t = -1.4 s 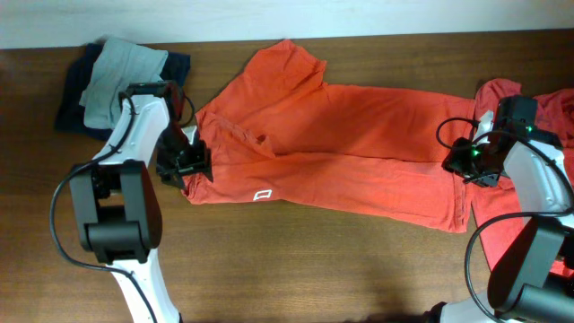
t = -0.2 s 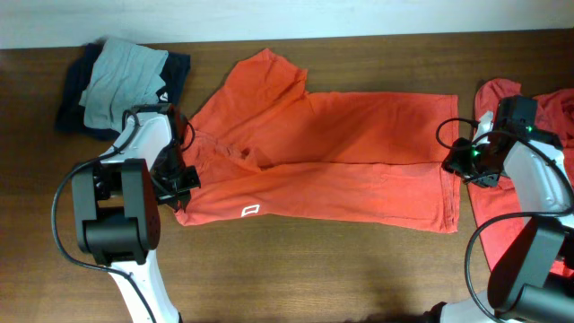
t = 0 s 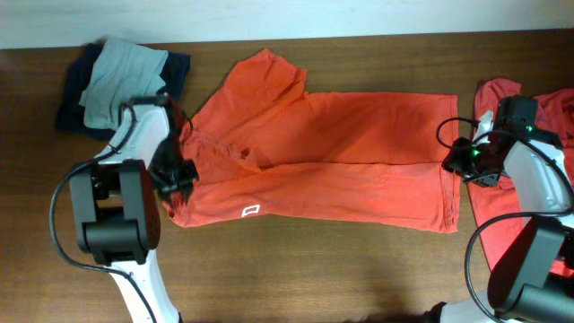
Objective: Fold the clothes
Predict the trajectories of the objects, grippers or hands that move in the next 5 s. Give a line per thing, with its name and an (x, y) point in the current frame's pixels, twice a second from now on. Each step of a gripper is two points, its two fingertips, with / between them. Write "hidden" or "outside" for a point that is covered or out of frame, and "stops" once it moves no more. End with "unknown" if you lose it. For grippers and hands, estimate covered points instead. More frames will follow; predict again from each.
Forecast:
robot's left gripper: (173, 202)/(184, 199) (177, 95)/(210, 84) (211, 44)/(243, 40) (244, 54)/(268, 61) (244, 65)/(263, 75) (243, 56)/(262, 66) (245, 57)/(261, 65) (247, 58)/(257, 62) (233, 54)/(261, 67) (236, 54)/(254, 63) (236, 51)/(251, 58)
robot's right gripper: (442, 163)/(461, 172) (447, 131)/(483, 147) (448, 124)/(487, 141) stops

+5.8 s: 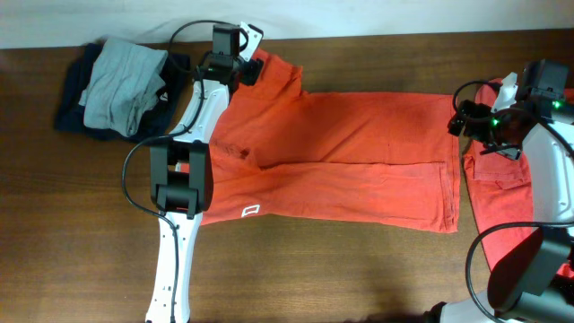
robot's left gripper: (232, 48)/(256, 60) (227, 45)/(251, 55) (233, 53)/(257, 63) (236, 48)/(257, 57) (242, 55)/(253, 60) stops
robot's right gripper: (448, 124)/(487, 141) (448, 124)/(487, 141) (448, 124)/(487, 141) (448, 124)/(487, 141) (448, 124)/(487, 141) (448, 124)/(487, 141) (453, 111)/(493, 127) (454, 102)/(495, 109) (434, 107)/(466, 105) (432, 102)/(464, 99) (440, 99)/(451, 98)

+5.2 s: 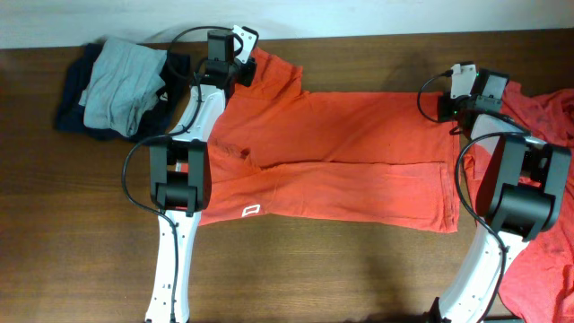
robot's left gripper: (241, 55)/(250, 59) (239, 35)/(246, 37) (237, 35)/(258, 42) (244, 54)/(252, 57) (242, 47)/(249, 49) (235, 42)/(253, 47) (235, 58)/(246, 61) (240, 62)/(240, 62) (237, 54)/(237, 54) (227, 53)/(227, 53) (225, 65)/(225, 65)

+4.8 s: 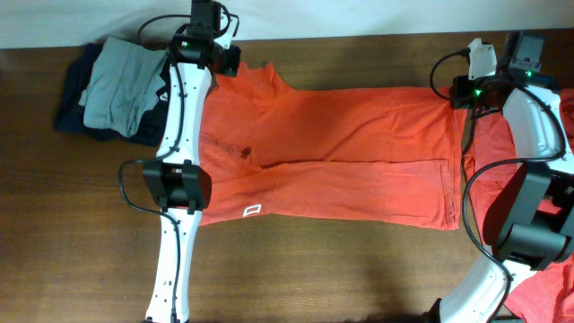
orange-red T-shirt with white lettering: (318, 151) (315, 153) (311, 159) (309, 168) (302, 170) (304, 175) (307, 179) stops
robot's left gripper: (226, 60)/(226, 60) (220, 63)/(220, 63) (216, 71)/(216, 71) (211, 90)/(211, 90) (208, 83)/(208, 83) (209, 109)/(209, 109) (194, 130)/(194, 130) (189, 159)/(189, 159) (189, 160)/(189, 160) (190, 174)/(190, 174) (179, 174)/(199, 172)
robot's right gripper: (450, 92)/(450, 92) (446, 106)/(447, 106) (450, 115)/(450, 115) (455, 134)/(455, 134) (457, 154)/(458, 154) (457, 158)/(458, 158) (457, 160)/(458, 160) (455, 169)/(455, 169) (446, 189)/(447, 189) (446, 190)/(446, 190) (432, 188)/(460, 195)

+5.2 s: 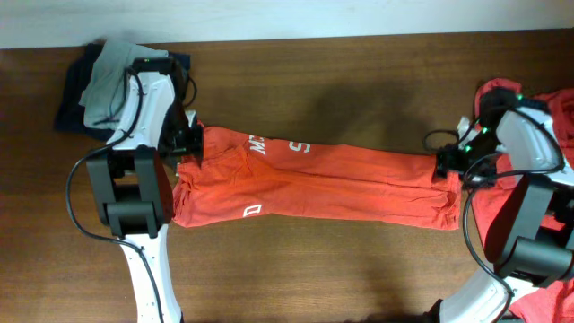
robot's left gripper: (178, 168)/(200, 165) (182, 125)/(207, 122) (206, 134)/(207, 134) (208, 140)/(209, 139) (208, 139)/(209, 139) (208, 139)/(209, 139) (207, 138)/(210, 138) (185, 138)/(220, 132) (184, 133)/(222, 127) stops
robot's right gripper: (432, 179)/(461, 186) (436, 155)/(452, 159) (421, 175)/(428, 177) (399, 167)/(405, 168) (355, 172)/(360, 171) (352, 200)/(357, 199) (363, 190)/(368, 189) (424, 173)/(449, 180) (426, 195)/(456, 206) (427, 194)/(458, 207) (429, 191)/(461, 204)

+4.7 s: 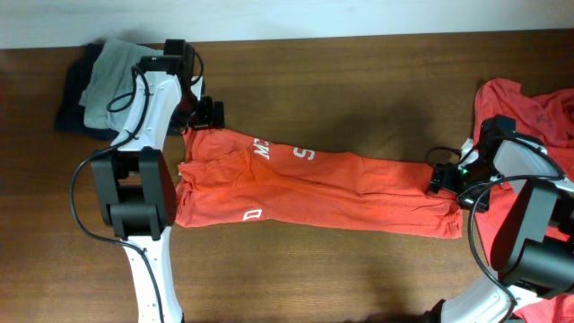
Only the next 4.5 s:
orange-red T-shirt with white lettering: (308, 187) (310, 187) (310, 187) (310, 187) (311, 187) (316, 186) (324, 181) (311, 182) (299, 183) (289, 183)
robot's left gripper: (181, 133)/(220, 127) (180, 132)/(219, 126) (180, 130)/(219, 125) (180, 130)/(219, 125) (180, 130)/(218, 125) (180, 129)/(218, 124) (143, 105)/(181, 93) (110, 118)/(148, 101) stops
robot's right gripper: (427, 193)/(458, 206) (430, 190)/(461, 203) (430, 194)/(461, 206) (435, 190)/(470, 203) (437, 194)/(466, 206) (447, 198)/(448, 198) (466, 166)/(466, 166) (418, 140)/(419, 140) (354, 152)/(354, 151) (324, 169)/(324, 169)

